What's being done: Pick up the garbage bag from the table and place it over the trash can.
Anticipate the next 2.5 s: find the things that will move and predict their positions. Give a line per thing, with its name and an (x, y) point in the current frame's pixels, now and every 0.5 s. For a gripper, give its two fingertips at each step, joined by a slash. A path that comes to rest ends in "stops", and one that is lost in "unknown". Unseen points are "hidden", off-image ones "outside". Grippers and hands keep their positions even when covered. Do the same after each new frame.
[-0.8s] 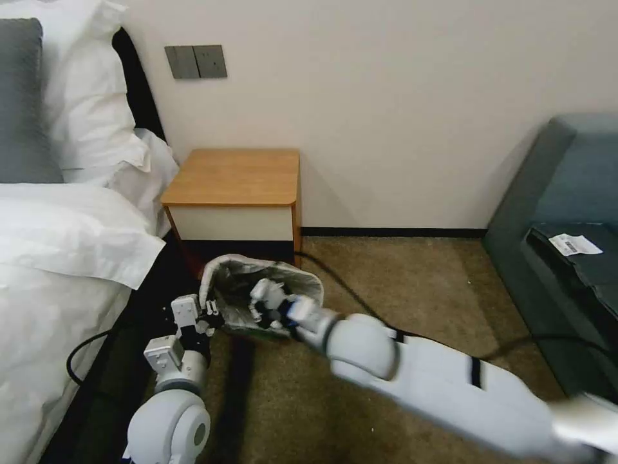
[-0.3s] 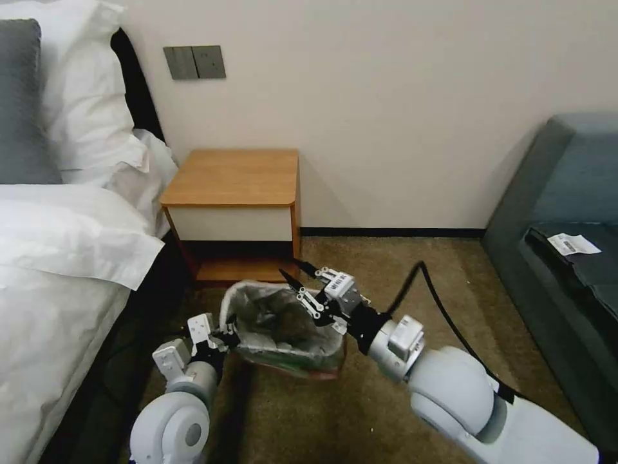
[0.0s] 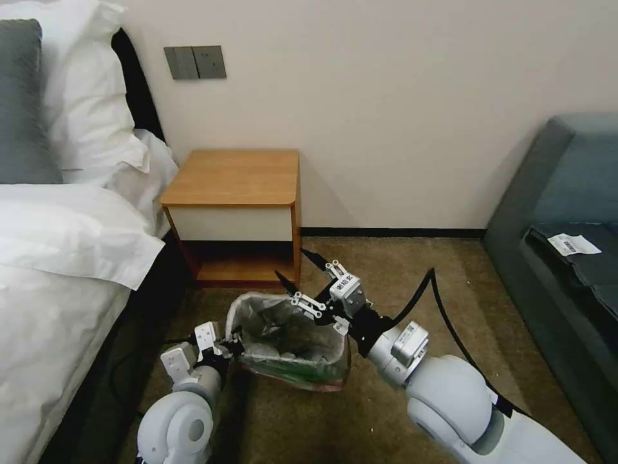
robot's left gripper: (237, 329)/(240, 328) (242, 336)/(246, 335) (234, 343)/(256, 333) (222, 334)/(257, 321) (194, 274)/(236, 275) (190, 279)/(230, 278)
robot's right gripper: (305, 251)/(279, 275) (310, 256)/(269, 294) (350, 256)/(305, 273) (354, 267)/(309, 278) (374, 277)/(330, 281) (377, 280)/(334, 286)

